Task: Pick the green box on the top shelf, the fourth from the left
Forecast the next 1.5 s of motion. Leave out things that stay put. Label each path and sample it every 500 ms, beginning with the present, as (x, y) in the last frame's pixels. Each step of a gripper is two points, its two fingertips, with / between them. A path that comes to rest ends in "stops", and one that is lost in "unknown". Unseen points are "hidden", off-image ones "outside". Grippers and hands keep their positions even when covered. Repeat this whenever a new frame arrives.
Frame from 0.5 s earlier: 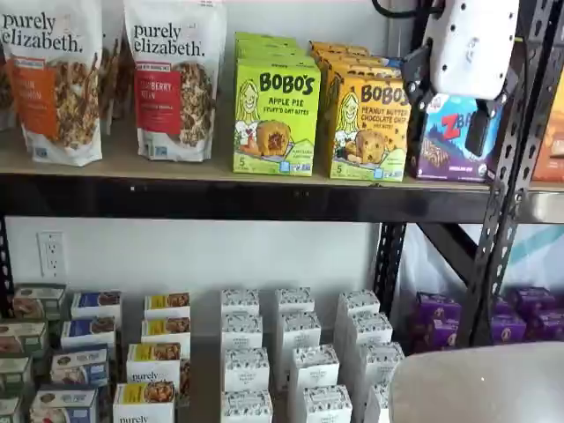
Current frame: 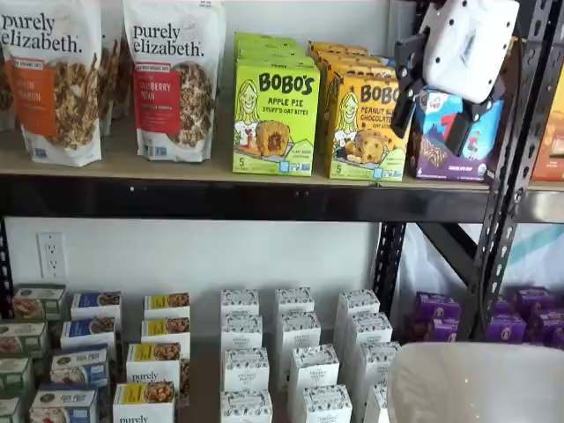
white gripper with black fingers: (400, 137)/(457, 155) (382, 123)/(440, 138) (335, 87)/(392, 101) (297, 70)/(350, 85)

